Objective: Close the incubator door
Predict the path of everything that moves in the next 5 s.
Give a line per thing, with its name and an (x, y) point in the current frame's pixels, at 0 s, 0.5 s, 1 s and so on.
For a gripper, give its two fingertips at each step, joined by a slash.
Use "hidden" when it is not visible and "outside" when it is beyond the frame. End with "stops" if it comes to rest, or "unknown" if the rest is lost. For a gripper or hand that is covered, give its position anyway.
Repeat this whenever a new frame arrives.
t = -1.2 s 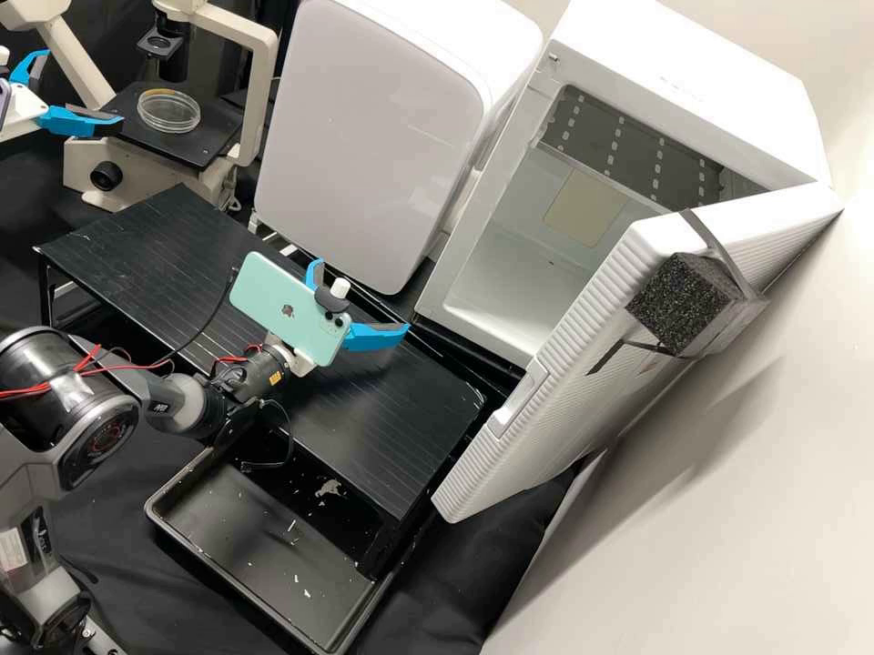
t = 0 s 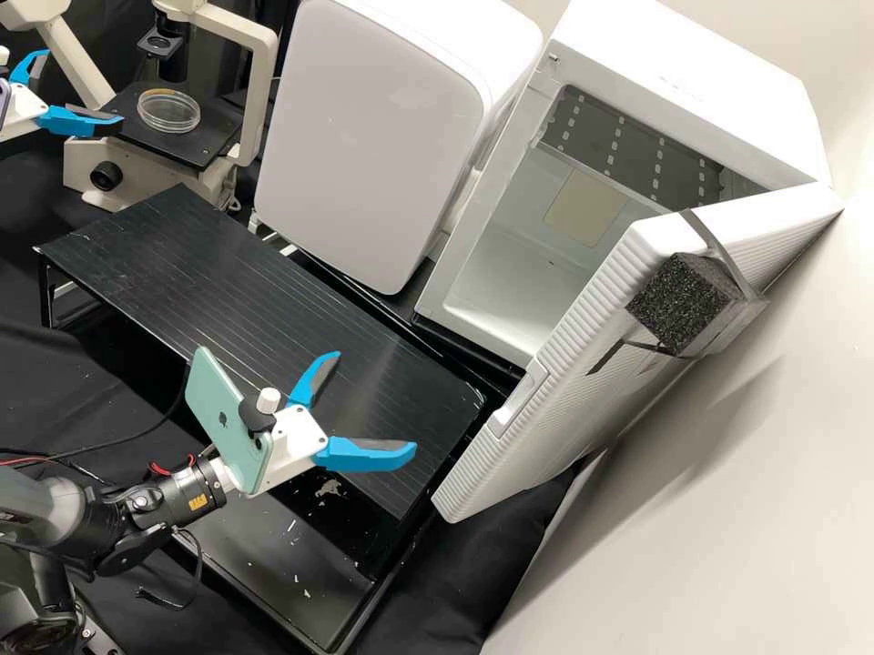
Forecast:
white ribbed incubator door: (630, 341) (630, 341) (630, 341) (630, 341) (630, 341) (628, 339) (624, 330) (610, 295) (603, 262) (605, 251) (605, 251)
robot's right gripper: (412, 452)/(335, 356) (435, 569)/(397, 442) (454, 585)/(415, 461) (462, 610)/(435, 468) (479, 599)/(451, 447) (493, 570)/(456, 425) (484, 507)/(428, 374) (436, 406)/(348, 291) (413, 367)/(308, 262) (414, 372)/(313, 268) (401, 407)/(314, 291)

